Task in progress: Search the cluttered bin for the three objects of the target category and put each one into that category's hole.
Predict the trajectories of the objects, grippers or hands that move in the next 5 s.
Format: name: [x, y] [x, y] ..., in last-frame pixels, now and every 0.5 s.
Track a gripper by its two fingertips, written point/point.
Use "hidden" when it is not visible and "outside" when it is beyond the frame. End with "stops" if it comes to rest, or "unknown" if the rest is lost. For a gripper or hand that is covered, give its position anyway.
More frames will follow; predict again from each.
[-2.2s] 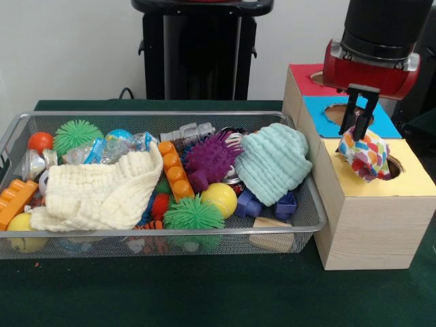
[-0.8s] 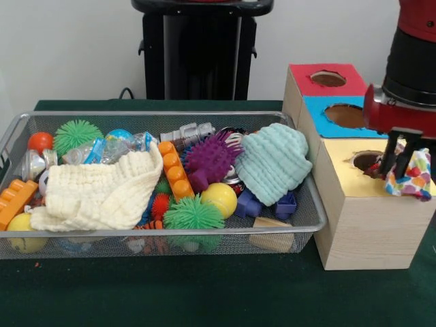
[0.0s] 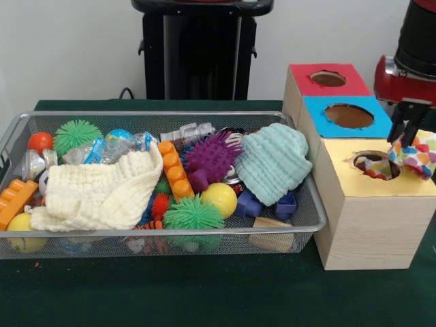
colorful polka-dot cloth: [411, 157] [389, 151] [370, 155] [369, 160] [377, 164] [378, 165] [378, 165] [379, 166] [380, 166] [387, 164] [403, 158]
gripper: [390, 144]/[390, 144] [353, 145]/[353, 145] [328, 148]/[328, 148] [335, 162]/[335, 162] [353, 171]/[353, 171] [354, 172]/[354, 172] [353, 174]/[353, 174] [354, 173]/[354, 173] [355, 173]/[355, 173] [361, 170]/[361, 170] [382, 155]/[382, 155]

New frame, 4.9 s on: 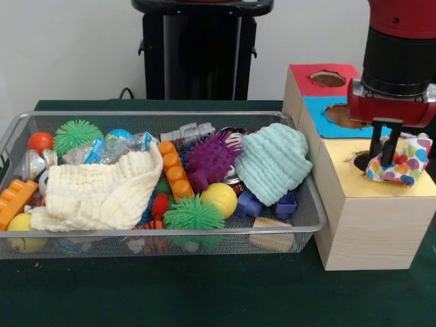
colorful polka-dot cloth: [400, 161] [408, 154] [403, 153] [398, 161] [392, 168] [388, 169] stops
gripper: [373, 165]/[373, 165] [392, 142]/[392, 142] [374, 157]/[374, 157] [359, 177]/[359, 177] [354, 194]/[354, 194] [354, 208]/[354, 208] [353, 211]/[353, 211] stops

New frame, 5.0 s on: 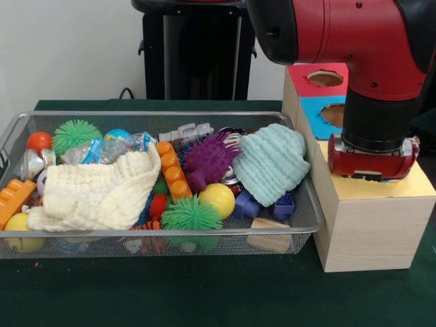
colorful polka-dot cloth: [387, 170] [387, 170] [387, 168] [387, 163] [388, 159] [388, 158] [388, 158] [388, 158] [388, 158] [388, 158] [384, 158]
gripper: [355, 213]/[355, 213] [356, 212]/[356, 212] [356, 208]/[356, 208] [353, 193]/[353, 193] [356, 161]/[356, 161] [344, 133]/[344, 133] [335, 117]/[335, 117] [353, 109]/[353, 109] [427, 107]/[427, 107] [428, 126]/[428, 126] [382, 159]/[382, 159]

